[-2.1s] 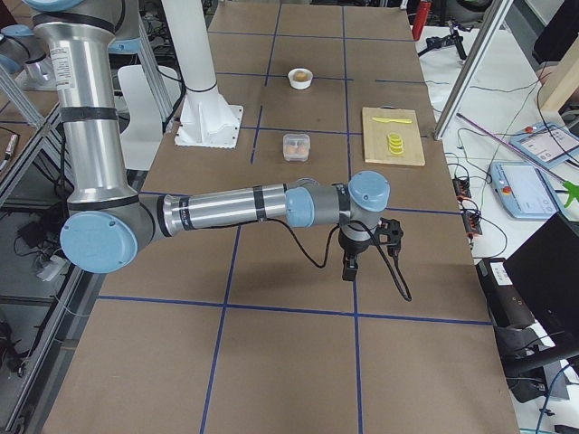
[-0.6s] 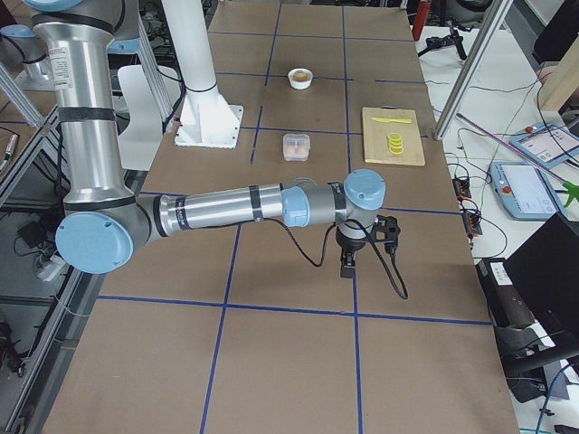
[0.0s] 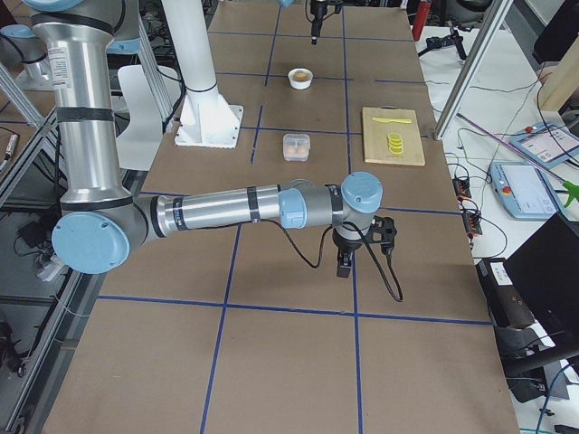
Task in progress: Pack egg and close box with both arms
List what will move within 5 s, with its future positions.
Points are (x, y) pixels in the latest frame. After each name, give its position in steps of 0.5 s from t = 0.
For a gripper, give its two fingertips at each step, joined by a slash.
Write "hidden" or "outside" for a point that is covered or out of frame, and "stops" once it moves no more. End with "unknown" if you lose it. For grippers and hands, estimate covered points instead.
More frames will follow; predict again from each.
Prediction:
robot's left gripper: (314, 42)/(311, 49) (300, 61)/(298, 70) (300, 65)/(298, 75) (299, 69)/(297, 79) (298, 71)/(296, 81) (298, 72)/(296, 82) stops

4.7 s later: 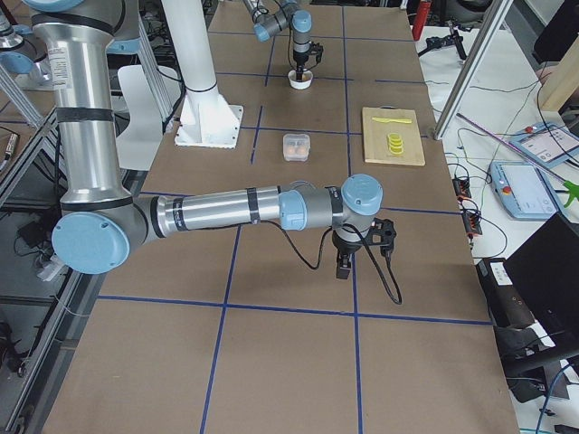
brown egg: (300, 77) (300, 77) (301, 76) (305, 72) (307, 78) (307, 90) (307, 103) (303, 116) (297, 129) (296, 136) (295, 141)
robot's left gripper: (299, 76)/(297, 85) (299, 77)/(298, 84) (299, 76)/(298, 82) (303, 70)/(302, 77) (309, 71)/(308, 77) (308, 81)/(307, 87) (307, 99)/(306, 104) (303, 118)/(301, 122) (297, 129)/(295, 133) stops

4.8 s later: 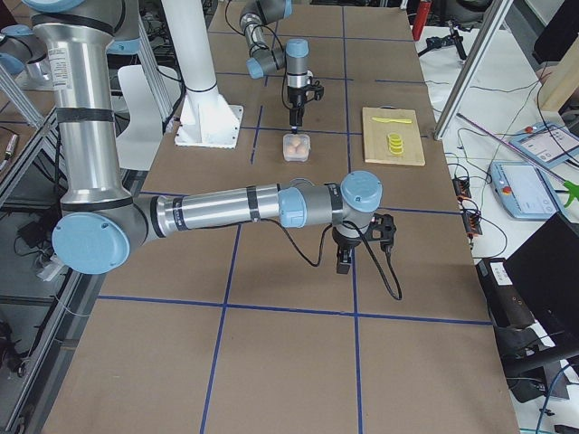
robot's left gripper: (298, 129)/(294, 136) (299, 127)/(294, 135) (315, 111)/(311, 117) (335, 83)/(331, 89) (350, 64)/(344, 70) (353, 59)/(347, 66) (353, 59)/(347, 66) (353, 59)/(347, 66) (353, 57)/(347, 63) (354, 41)/(346, 48) (346, 15)/(337, 22)
robot's right gripper: (342, 239)/(340, 268) (341, 239)/(340, 268) (339, 230)/(340, 259) (327, 199)/(329, 225) (313, 177)/(312, 200) (296, 168)/(295, 189) (290, 159)/(289, 179) (293, 129)/(291, 148) (300, 130)/(296, 149) (315, 175)/(317, 197) (332, 242)/(338, 271)

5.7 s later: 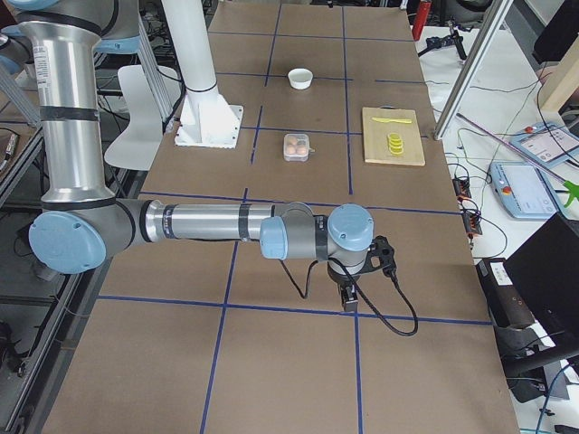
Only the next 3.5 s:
robot's right gripper: (338, 271)/(346, 303) (338, 269)/(346, 302) (340, 267)/(348, 299) (337, 265)/(346, 297) (336, 262)/(343, 294) (335, 256)/(340, 288) (336, 253)/(342, 285) (336, 262)/(342, 294)

